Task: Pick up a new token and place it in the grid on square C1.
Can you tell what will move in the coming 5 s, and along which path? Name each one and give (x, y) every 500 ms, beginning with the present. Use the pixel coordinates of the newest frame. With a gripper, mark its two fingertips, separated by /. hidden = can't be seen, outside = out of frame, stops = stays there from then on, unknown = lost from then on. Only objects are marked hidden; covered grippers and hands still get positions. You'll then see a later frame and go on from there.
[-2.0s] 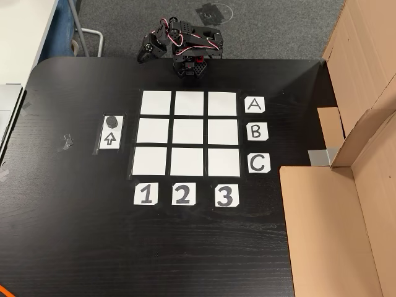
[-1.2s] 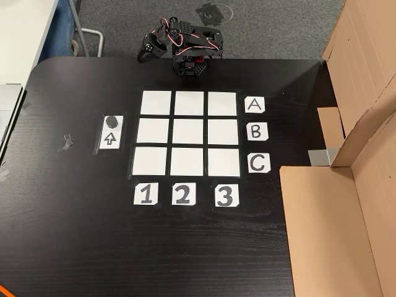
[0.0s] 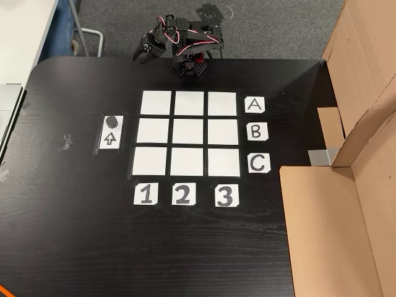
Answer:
gripper: (139, 63)/(134, 61) (129, 59)/(118, 55) (117, 64)/(100, 61) (105, 74)/(87, 73) (92, 86)/(73, 86) (107, 107)/(86, 115) (120, 111)/(95, 124) stops

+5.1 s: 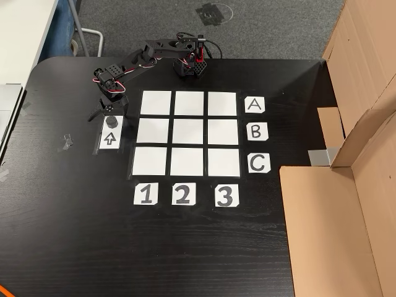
dark grey token: (111, 122) (113, 120) (116, 119) (119, 117) (116, 114) (112, 109) (118, 110) (127, 118) (134, 130) (137, 141) (143, 149)
gripper: (123, 112)/(93, 123) (125, 115)/(95, 127) (125, 117)/(102, 127) (125, 117)/(116, 121) (122, 115)/(113, 118) (115, 110)/(106, 112) (123, 111)/(115, 115) (133, 118)/(126, 122) (136, 131)/(130, 136) (141, 142)/(135, 147) (146, 149)/(140, 154)

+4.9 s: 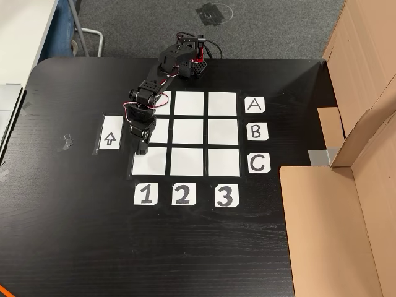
dark grey token: (143, 147) (144, 154) (146, 161) stops
gripper: (145, 148)/(139, 153) (148, 153)/(142, 158) (150, 153)/(140, 163) (136, 143)/(123, 152) (113, 112)/(93, 113) (94, 68)/(72, 59) (101, 52)/(82, 41) (114, 49)/(113, 48) (131, 55)/(131, 55) (137, 61)/(137, 60) (138, 60)/(138, 60)

